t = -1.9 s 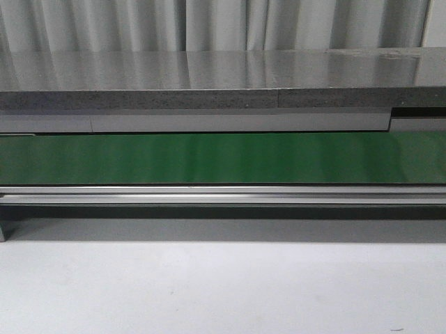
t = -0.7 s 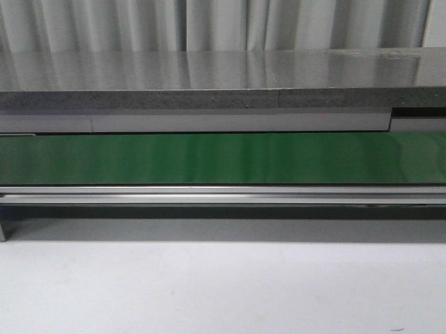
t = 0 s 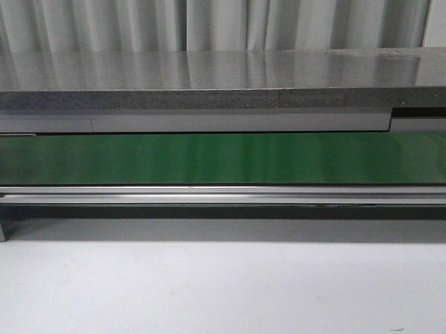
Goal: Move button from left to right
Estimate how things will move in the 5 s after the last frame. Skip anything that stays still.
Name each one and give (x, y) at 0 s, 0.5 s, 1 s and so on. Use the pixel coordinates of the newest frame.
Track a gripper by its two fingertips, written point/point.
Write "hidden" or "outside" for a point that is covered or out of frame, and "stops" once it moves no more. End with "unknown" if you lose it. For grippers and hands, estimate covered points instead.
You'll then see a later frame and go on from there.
black push button with yellow cap: hidden hidden (1, 146) (23, 150) (53, 150) (84, 150) (118, 150) (151, 150) (185, 150) (220, 150) (255, 150)

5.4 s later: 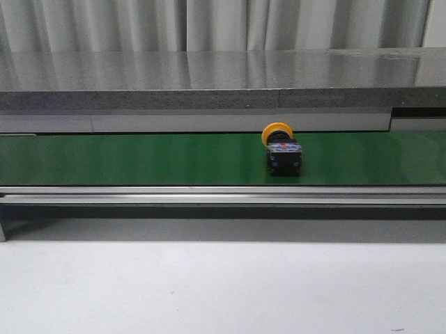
black push button with yellow cap: (282, 150) (314, 150) (349, 149) (382, 149) (401, 150) (410, 136) hidden hidden hidden hidden hidden
robot's right gripper: outside outside (411, 73)/outside (365, 121)/(413, 122) (372, 157)/(407, 157) (379, 124)/(404, 123) outside outside outside outside outside

